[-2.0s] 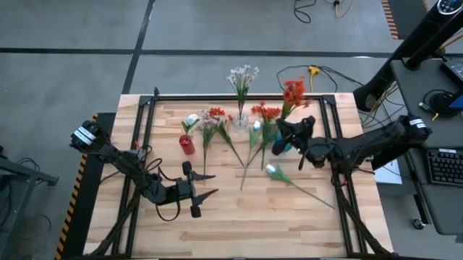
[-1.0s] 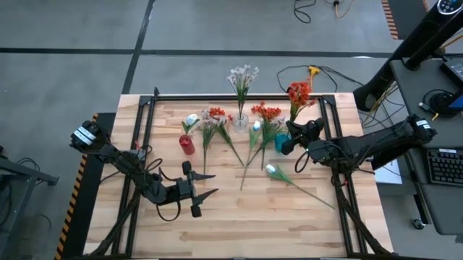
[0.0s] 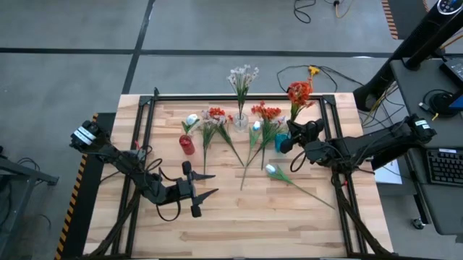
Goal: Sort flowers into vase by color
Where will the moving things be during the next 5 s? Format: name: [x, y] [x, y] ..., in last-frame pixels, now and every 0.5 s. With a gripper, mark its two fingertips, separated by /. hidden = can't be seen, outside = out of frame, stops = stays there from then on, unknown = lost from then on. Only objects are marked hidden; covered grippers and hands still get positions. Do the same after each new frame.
orange flower bunch: [297, 105] [294, 105] [284, 116] [281, 120] stops
white tulip: [295, 186] [295, 186] [295, 186] [295, 186] [295, 186] [295, 186] [295, 186] [295, 186] [292, 186] [275, 187] [258, 189]
robot's left gripper: [215, 177]/[218, 188] [215, 177]/[218, 188] [215, 177]/[218, 188] [216, 178]/[218, 189] [212, 198]/[212, 209] [207, 198]/[207, 209] [208, 197]/[207, 208] [213, 202]/[211, 214] [214, 202]/[212, 214] [206, 187]/[205, 200] [206, 188]/[205, 201]
robot's right gripper: [287, 120]/[287, 120] [286, 121]/[288, 120] [284, 122]/[289, 119] [279, 129]/[285, 125] [278, 140]/[283, 135] [275, 165]/[276, 160] [290, 183]/[294, 177] [287, 186]/[291, 180] [286, 184]/[288, 180] [286, 182]/[287, 182] [255, 191]/[255, 191]

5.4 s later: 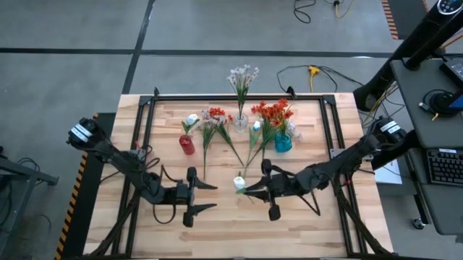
white tulip: [244, 190] [234, 189] [224, 190] [220, 187] [216, 173] [205, 169] [191, 174] [176, 178] [175, 167] [168, 151] [158, 134]
robot's left gripper: [217, 189]/[217, 204] [237, 190]/[236, 204] [238, 197]/[238, 199] [234, 195]/[234, 195] [220, 180]/[220, 180] [199, 160]/[199, 160] [178, 163]/[178, 163] [200, 177]/[200, 177] [199, 159]/[199, 159] [187, 145]/[187, 145] [176, 123]/[176, 123]
robot's right gripper: [242, 191]/[242, 191] [233, 190]/[233, 189] [225, 191]/[225, 191] [225, 191]/[224, 183] [230, 185]/[230, 172] [233, 177]/[233, 165] [232, 177]/[233, 165] [225, 183]/[225, 171] stops

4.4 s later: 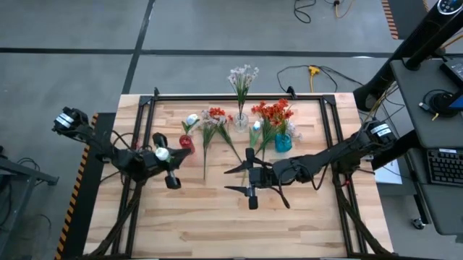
white tulip: [170, 155] [159, 136] [156, 125] [158, 122] [161, 120] [165, 121] [167, 121] [170, 122] [175, 128] [181, 133] [182, 137]
white tulip: [189, 128] [189, 128] [189, 128] [189, 128] [189, 128] [189, 128] [189, 128] [189, 128] [190, 131] [191, 133] [191, 138]
robot's left gripper: [190, 149]/[190, 149] [178, 127]/[178, 127] [175, 114]/[175, 114] [176, 112]/[176, 112] [179, 109]/[179, 109] [182, 110]/[182, 110] [183, 110]/[183, 110] [184, 110]/[184, 110] [186, 111]/[188, 113] [186, 118]/[193, 126] [183, 124]/[190, 135]
robot's right gripper: [224, 185]/[224, 173] [225, 185]/[224, 173] [225, 185]/[224, 173] [225, 184]/[225, 172] [225, 184]/[225, 172] [225, 184]/[225, 172] [225, 184]/[225, 172] [225, 184]/[225, 172] [225, 184]/[225, 172] [226, 184]/[226, 173] [231, 177]/[233, 166]

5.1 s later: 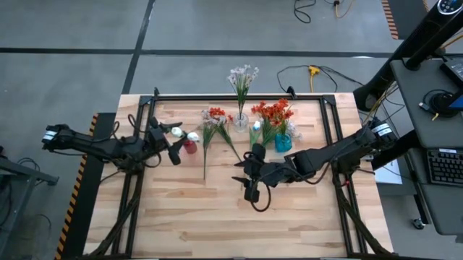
robot's left gripper: [182, 124]/[189, 135] [180, 122]/[187, 133] [178, 123]/[186, 137] [171, 131]/[178, 144] [168, 140]/[174, 153] [168, 153]/[172, 168] stops
robot's right gripper: [232, 177]/[234, 166] [232, 177]/[234, 166] [232, 177]/[234, 166] [235, 177]/[237, 166] [244, 167]/[248, 159] [229, 157]/[235, 150] [226, 151]/[231, 144] [226, 149]/[232, 142] [222, 148]/[229, 140] [225, 147]/[231, 140] [229, 151]/[235, 144]

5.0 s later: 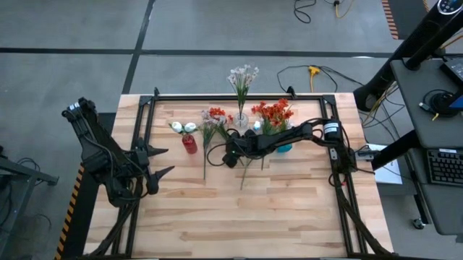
orange flower bunch: [226, 134] [221, 136] [219, 139] [218, 132] [217, 119] [213, 94] [214, 74] [211, 69] [210, 72] [204, 104] [208, 146]
pale pink flower bunch: [207, 139] [204, 142] [203, 153] [203, 152] [203, 152] [206, 148] [231, 118] [213, 142] [225, 139] [229, 139] [229, 139]
robot's left gripper: [169, 151]/[174, 166] [169, 151]/[174, 166] [169, 151]/[174, 166] [169, 151]/[174, 166] [168, 148]/[174, 163] [166, 144]/[172, 162] [164, 141]/[170, 161] [178, 165]/[182, 185] [189, 180]/[193, 199] [193, 185]/[197, 203] [199, 199]/[200, 217]
robot's right gripper: [229, 151]/[235, 144] [231, 150]/[232, 149] [229, 149]/[229, 149] [229, 143]/[230, 143] [231, 134]/[231, 134] [231, 116]/[231, 116] [236, 104]/[237, 104] [236, 100]/[236, 100] [235, 107]/[235, 107] [239, 125]/[240, 124] [237, 170]/[237, 169]

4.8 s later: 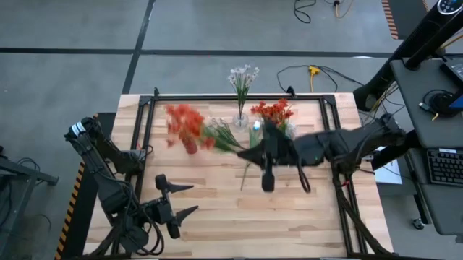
orange flower bunch: [200, 133] [218, 165] [221, 181] [218, 182] [216, 180] [215, 179] [218, 181] [224, 179] [228, 174] [228, 172] [226, 170]
robot's left gripper: [194, 188]/[198, 206] [206, 202]/[207, 221] [215, 185]/[216, 205] [222, 180]/[222, 200] [228, 176]/[227, 195] [233, 182]/[233, 191] [234, 187]/[234, 187] [232, 181]/[232, 181] [235, 173]/[235, 173] [235, 173]/[235, 173] [234, 168]/[235, 178]
robot's right gripper: [238, 154]/[238, 153] [238, 182]/[238, 182] [237, 191]/[237, 190] [232, 191]/[232, 191] [230, 188]/[230, 187] [230, 188]/[230, 187] [230, 186]/[231, 180] [238, 183]/[241, 169] [227, 179]/[231, 164] [223, 176]/[226, 166] [224, 174]/[224, 172]

